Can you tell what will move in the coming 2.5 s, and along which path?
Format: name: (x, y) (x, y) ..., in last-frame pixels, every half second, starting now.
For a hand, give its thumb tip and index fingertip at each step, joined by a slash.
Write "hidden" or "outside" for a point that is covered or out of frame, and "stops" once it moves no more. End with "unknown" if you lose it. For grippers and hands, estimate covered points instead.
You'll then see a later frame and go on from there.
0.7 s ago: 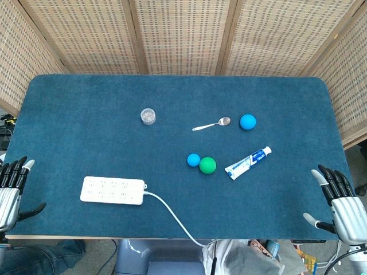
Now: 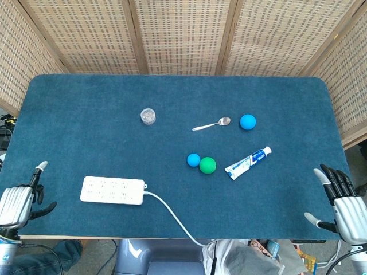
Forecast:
left robot hand: (56, 203)/(46, 162) (81, 203)/(91, 178) (111, 204)/(123, 187) (121, 205)/(132, 190) (122, 205)/(133, 190) (106, 195)/(97, 167)

